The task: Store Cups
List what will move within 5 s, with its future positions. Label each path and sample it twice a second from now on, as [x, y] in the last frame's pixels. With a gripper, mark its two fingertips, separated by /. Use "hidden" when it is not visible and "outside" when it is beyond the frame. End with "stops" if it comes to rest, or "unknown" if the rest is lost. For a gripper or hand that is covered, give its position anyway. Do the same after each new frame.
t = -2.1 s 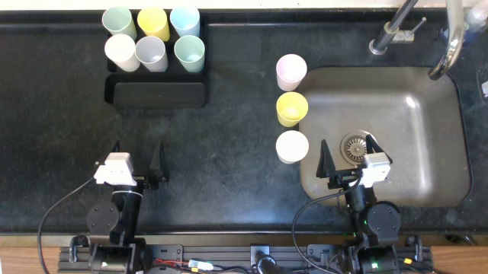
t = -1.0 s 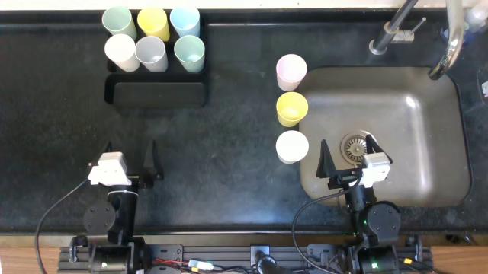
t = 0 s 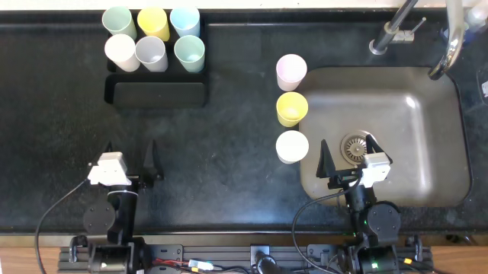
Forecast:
pink cup: [291, 72] [291, 72] [291, 72] [291, 72] [291, 72] [291, 72] [291, 71] [230, 67] [127, 61] [109, 71] [116, 76]
left gripper: [110, 140]/[153, 139] [165, 120]/[201, 120] [220, 100]/[249, 101] [269, 83]/[292, 84] [280, 78]/[300, 80] [276, 75]/[292, 76] [276, 76]/[285, 77] [218, 79]/[223, 80] [117, 82]/[122, 82] [96, 87]/[102, 86] [102, 89]/[108, 87]

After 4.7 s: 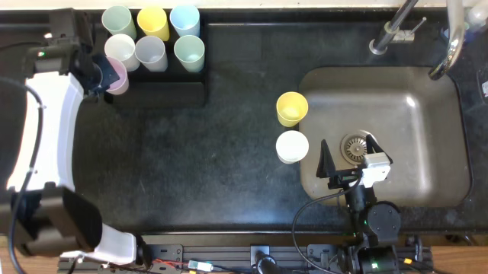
pink cup: [112, 75] [118, 78] [120, 81] [121, 84] [119, 85] [118, 85] [117, 86] [117, 86] [117, 86] hidden hidden
yellow cup: [291, 109] [291, 109] [291, 109] [291, 109] [291, 109] [291, 109] [291, 109] [291, 109] [294, 105] [267, 98] [217, 92]
left gripper: [98, 88]/[104, 87] [105, 89]/[111, 88] [107, 91]/[113, 89] [118, 94]/[125, 92] [168, 101]/[179, 99] [217, 109]/[233, 106] [262, 117]/[282, 115] [281, 121]/[300, 120] [288, 116]/[298, 115] [259, 110]/[264, 108] [209, 104]/[214, 102]

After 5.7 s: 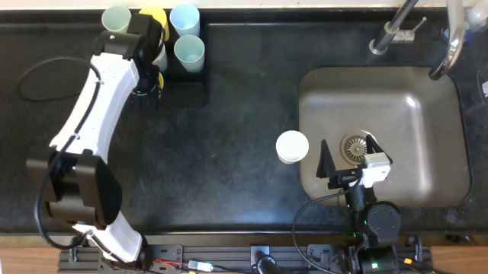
left gripper: [140, 96]/[145, 94] [142, 94]/[146, 91] [136, 98]/[154, 94] [105, 88]/[124, 88] [75, 48]/[110, 45] [93, 117]/[137, 114] [107, 126]/[151, 126] [121, 136]/[164, 138] [127, 139]/[169, 143] stops
right gripper: [323, 139]/[368, 135] [323, 139]/[368, 135] [323, 139]/[368, 135] [323, 139]/[368, 135] [323, 139]/[368, 135] [323, 139]/[368, 135] [323, 139]/[368, 135] [323, 139]/[368, 135] [323, 139]/[368, 135] [323, 139]/[368, 135] [329, 131]/[377, 127]

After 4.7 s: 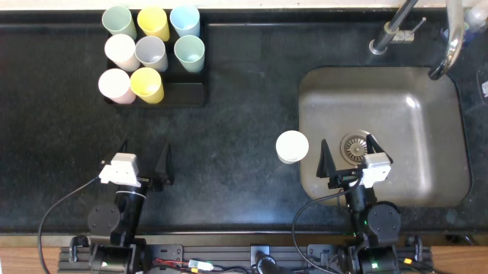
white cup: [292, 147] [292, 147] [292, 147] [292, 147] [292, 147] [292, 147] [289, 146] [260, 113] [207, 72] [189, 83] [190, 85]
right gripper: [323, 139]/[368, 135] [326, 140]/[363, 139] [315, 152]/[333, 152] [302, 149]/[319, 145] [300, 148]/[315, 145] [299, 147]/[310, 145] [296, 146]/[305, 145] [271, 120]/[278, 119] [221, 85]/[228, 84] [198, 93]/[205, 91] [197, 95]/[203, 94]

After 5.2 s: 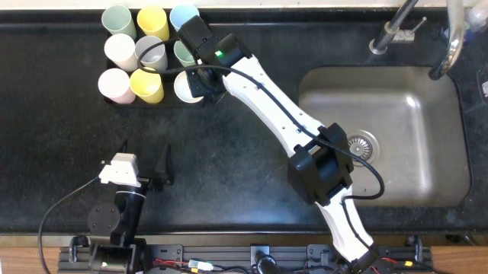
right gripper: [197, 96]/[203, 94] [196, 96]/[206, 94] [209, 95]/[226, 92] [278, 86]/[313, 78] [333, 84]/[383, 72] [333, 106]/[382, 98] [332, 127]/[381, 124] [332, 136]/[380, 135] stops

